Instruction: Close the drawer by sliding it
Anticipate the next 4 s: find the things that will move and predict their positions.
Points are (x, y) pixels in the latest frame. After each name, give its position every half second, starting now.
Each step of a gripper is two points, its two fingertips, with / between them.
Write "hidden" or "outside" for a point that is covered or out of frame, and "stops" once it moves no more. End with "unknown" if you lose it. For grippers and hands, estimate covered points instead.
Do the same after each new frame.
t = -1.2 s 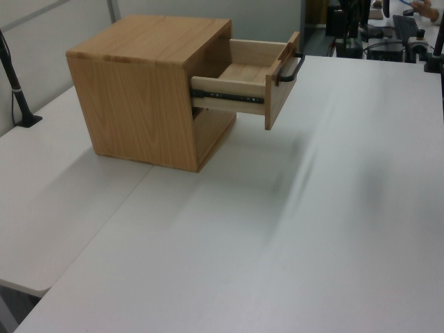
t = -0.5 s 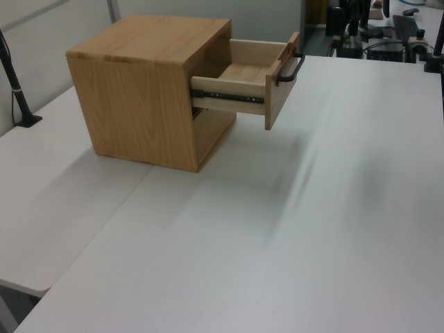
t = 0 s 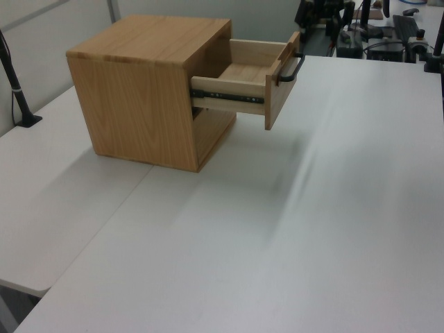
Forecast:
wooden drawer with black handle: (246, 78) (246, 78) (246, 78) (246, 78) (224, 76) (196, 73) (180, 70) stops
black robot gripper: (302, 43)/(333, 40) (300, 58)/(323, 53) (316, 64)/(324, 57) (308, 70)/(311, 65) (279, 72)/(282, 67) (245, 73)/(249, 69) (225, 74)/(228, 69) (239, 64)/(243, 60) (299, 54)/(302, 50)

